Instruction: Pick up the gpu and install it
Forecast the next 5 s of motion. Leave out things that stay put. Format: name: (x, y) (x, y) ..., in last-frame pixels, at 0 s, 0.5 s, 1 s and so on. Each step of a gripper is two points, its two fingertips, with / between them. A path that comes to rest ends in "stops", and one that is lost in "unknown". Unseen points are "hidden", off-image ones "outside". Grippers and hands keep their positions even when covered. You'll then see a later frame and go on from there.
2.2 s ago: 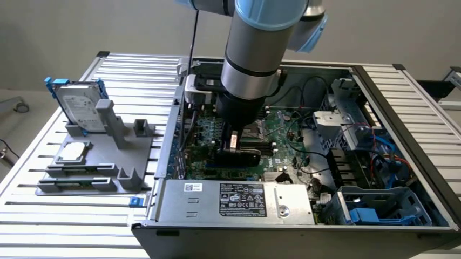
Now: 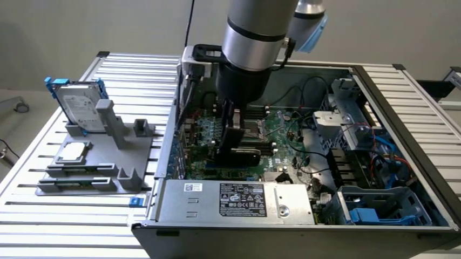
gripper: (225, 125)/(225, 149) (226, 122)/(225, 142) (225, 127)/(225, 138) (225, 131)/(225, 134) (225, 132)/(225, 133) (225, 132)/(225, 133) (225, 132)/(225, 133) (224, 134)/(224, 134) (223, 136)/(223, 136) (222, 138)/(222, 138) (220, 139)/(220, 139)

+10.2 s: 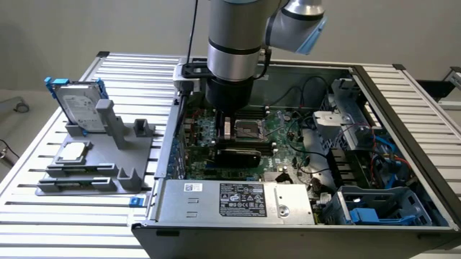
gripper: (221, 146)/(221, 146) (221, 144)/(221, 144) (221, 141)/(221, 141) (219, 141)/(219, 141) (214, 141)/(214, 141) (209, 141)/(209, 141) (205, 141)/(205, 141) (202, 141)/(202, 141) (198, 141)/(198, 141) (196, 141)/(196, 141) (194, 140)/(194, 140)

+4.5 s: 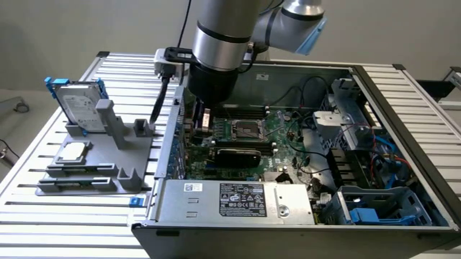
gripper: (196, 141)/(196, 141) (194, 140)/(194, 140) (191, 139)/(191, 139) (191, 138)/(191, 138) stops

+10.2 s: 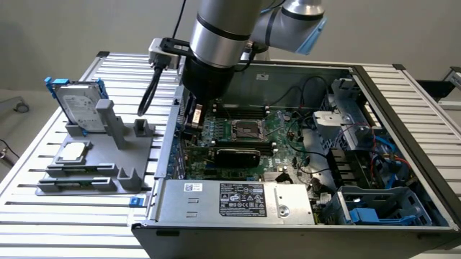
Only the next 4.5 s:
gripper: (187, 137)/(187, 137) (187, 137)/(186, 137) (187, 135)/(187, 136) (190, 134)/(190, 134) (196, 134)/(196, 134) (203, 134)/(203, 134) (210, 135)/(210, 135) (217, 135)/(217, 135) (224, 135)/(224, 136) (225, 135)/(225, 136)

